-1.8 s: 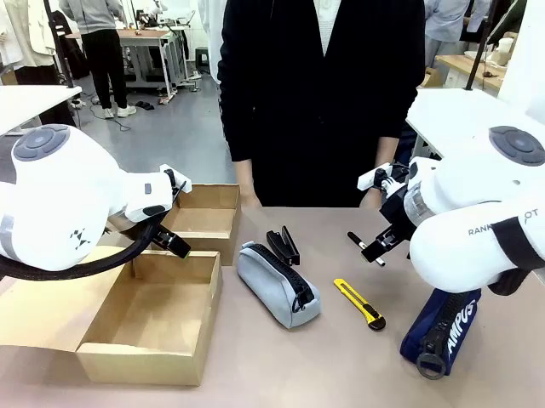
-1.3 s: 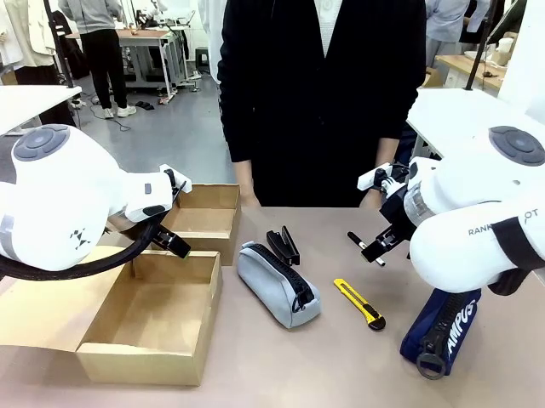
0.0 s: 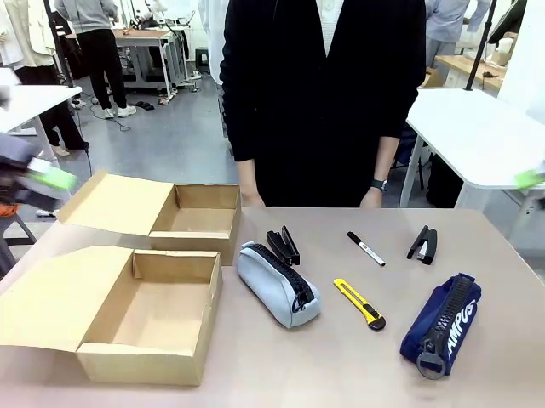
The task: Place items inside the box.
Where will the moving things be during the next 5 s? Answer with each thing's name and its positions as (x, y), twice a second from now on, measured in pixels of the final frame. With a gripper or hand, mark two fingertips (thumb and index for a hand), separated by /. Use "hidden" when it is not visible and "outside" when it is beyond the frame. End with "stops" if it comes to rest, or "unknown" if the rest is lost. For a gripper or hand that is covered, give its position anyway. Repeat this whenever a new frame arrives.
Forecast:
navy blue pencil case: (441, 326) (441, 326) (441, 326) (441, 326) (441, 326) (410, 288) (359, 226) (307, 163) (183, 194) (189, 210) (191, 216)
hand on the left: (263, 209)/(257, 220) (262, 209)/(256, 220) (261, 208)/(256, 220) (258, 208)/(253, 219) (255, 206)/(250, 216) (261, 189)/(256, 200) (275, 164)/(271, 177) (289, 139)/(285, 154) (186, 168)/(176, 171) (197, 194)/(194, 200) (200, 208)/(197, 215)
hand on the right: (360, 210)/(366, 221) (357, 208)/(363, 218) (354, 205)/(360, 216) (389, 223)/(401, 238) (434, 275)/(449, 295) (417, 266)/(430, 285) (371, 206)/(381, 224) (325, 146)/(332, 163) (356, 207)/(363, 215) outside outside
robot's left gripper: (37, 180)/(32, 204) outside outside outside stops
robot's right gripper: outside/(541, 179) outside outside outside outside outside outside (482, 242)/(469, 229) (451, 248)/(435, 239) (393, 266)/(374, 269) (291, 258)/(261, 271)

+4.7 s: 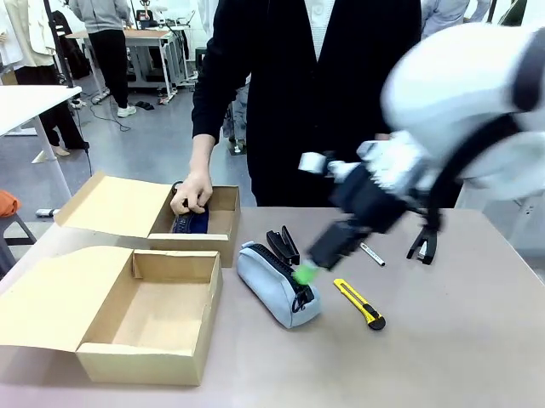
light grey pencil case: (278, 285) (278, 285) (278, 285) (278, 285) (278, 285) (290, 279) (318, 286) (295, 289) (173, 301) (144, 307) (143, 310)
hand on the left: (201, 205)/(201, 212) (199, 210)/(194, 217) (226, 178)/(221, 188) (233, 184)/(228, 195) (226, 205)/(221, 216) (225, 205)/(220, 216) (234, 203)/(229, 215) (260, 207)/(254, 217) outside outside outside
robot's right gripper: (329, 269)/(304, 277) (299, 256)/(269, 271) (303, 269)/(271, 283) (290, 279)/(274, 286) (288, 281)/(275, 287) (287, 278)/(284, 279) (325, 284)/(321, 285) (310, 289)/(306, 289) (154, 285)/(149, 284) (147, 287)/(142, 286) (139, 273)/(135, 273)

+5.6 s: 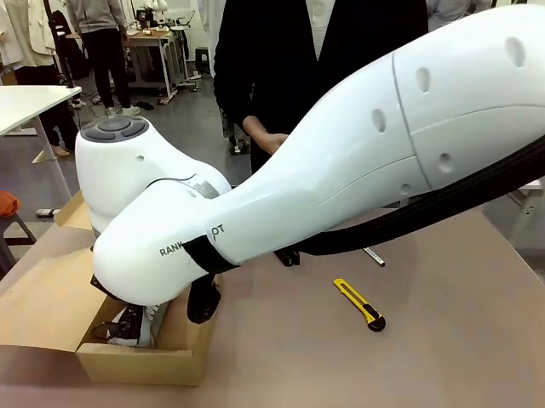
hand on the left: (297, 144)/(295, 156) (233, 180)/(227, 190) (182, 210)/(172, 218) (183, 210)/(174, 218) outside outside (223, 203)/(218, 214) (228, 205)/(223, 216) (223, 207)/(218, 218) (235, 206)/(228, 217) (250, 205)/(242, 216)
robot's right gripper: (141, 306)/(137, 306) (155, 318)/(122, 314) (160, 313)/(113, 306) (163, 303)/(114, 295) (155, 286)/(95, 275) (158, 285)/(97, 273) (293, 244)/(253, 205) (389, 226)/(370, 175) (480, 227)/(478, 173) (519, 240)/(524, 186) (511, 235)/(513, 181)

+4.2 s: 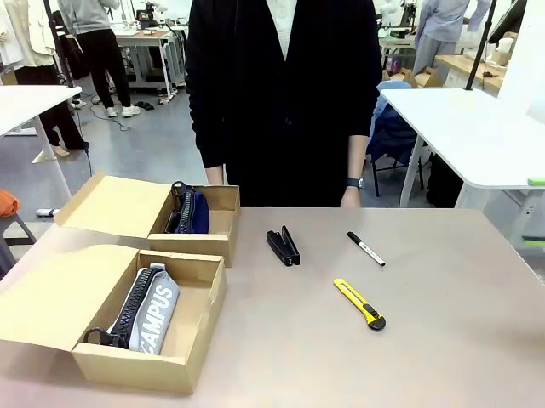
yellow utility knife: (359, 304) (359, 304) (359, 304) (359, 304) (352, 288) (335, 249) (293, 179) (250, 176) hidden hidden hidden
hand on the left: (224, 207)/(219, 218) (242, 205)/(234, 216) (254, 205)/(247, 216) (257, 205)/(251, 216) (254, 204)/(248, 214) (261, 193)/(255, 206) (289, 161)/(281, 182) (251, 177)/(248, 188) (238, 192)/(233, 205) (225, 208)/(219, 223) (224, 203)/(219, 218)
hand on the right: (341, 209)/(347, 220) (346, 208)/(351, 219) (339, 201)/(342, 215) (337, 236)/(350, 258) (341, 272)/(362, 299) (334, 249)/(349, 275) (304, 176)/(312, 199) (316, 176)/(312, 190) (332, 188)/(331, 200) (348, 199)/(350, 211) (354, 207)/(359, 217)
robot's right gripper: (520, 236)/(526, 181) (510, 236)/(512, 182) (512, 235)/(514, 181) (512, 235)/(514, 181) (508, 236)/(504, 185) (515, 252)/(492, 206) (540, 255)/(516, 208) (413, 245)/(376, 219) (387, 245)/(350, 223) (313, 232)/(274, 228) (300, 239)/(267, 246)

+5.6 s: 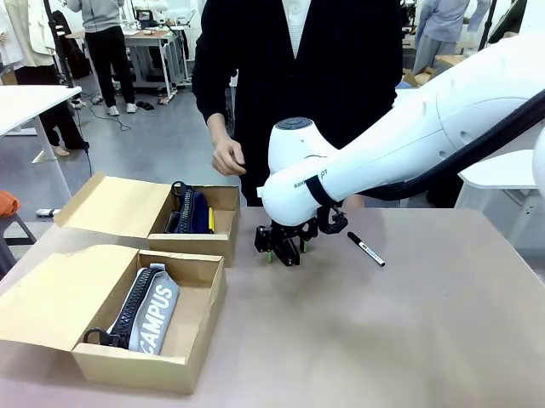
black stapler: (284, 247) (284, 247) (285, 247) (289, 250) (300, 276) (292, 292) (270, 292) (249, 292) (185, 288) (177, 313) (184, 326)
hand on the left: (244, 163)/(244, 173) (229, 202)/(224, 214) (225, 205)/(220, 216) (225, 205)/(220, 216) (233, 204)/(227, 215) outside outside outside outside outside outside
hand on the right: (344, 209)/(350, 219) (341, 209)/(347, 219) (342, 210)/(348, 220) (343, 209)/(349, 220) (343, 208)/(350, 220) (335, 202)/(340, 214) (322, 193)/(324, 204) (310, 184)/(308, 195) (318, 191)/(328, 198) (343, 201)/(351, 209) (349, 207)/(356, 217)
robot's right gripper: (301, 250)/(269, 258) (287, 254)/(281, 255) (289, 250)/(275, 253) (292, 248)/(275, 249) (308, 291)/(283, 290) (311, 293)/(287, 292) (287, 298)/(263, 299) (254, 298)/(227, 295) (183, 293)/(160, 290) (186, 289)/(146, 288) (190, 287)/(141, 286)

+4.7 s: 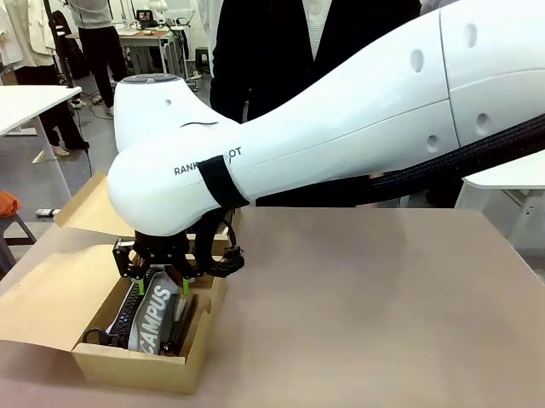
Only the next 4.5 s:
cardboard box with hinged lid: (156, 219) (156, 219) (156, 219) (156, 219) (156, 219) (156, 219) (158, 216) (169, 206) (190, 213) (194, 220)
hand on the left: outside outside outside (227, 204)/(221, 215) (225, 202)/(220, 213) (208, 185)/(202, 198) (153, 157)/(151, 174) (161, 138)/(155, 159) (213, 154)/(200, 157) (233, 177)/(224, 177)
hand on the right: (354, 205)/(361, 214) (346, 209)/(353, 218) (336, 207)/(342, 218) outside (324, 205)/(330, 214) (249, 179)/(248, 193) (135, 190)/(117, 219) (140, 185)/(125, 217) (199, 191)/(200, 209) (222, 210)/(224, 221)
robot's right gripper: (183, 290)/(146, 290) (192, 285)/(141, 284) (275, 268)/(224, 271) (353, 276)/(304, 278) (418, 249)/(375, 235) (543, 265)/(538, 221) (539, 268)/(534, 223) (543, 266)/(540, 220) stops

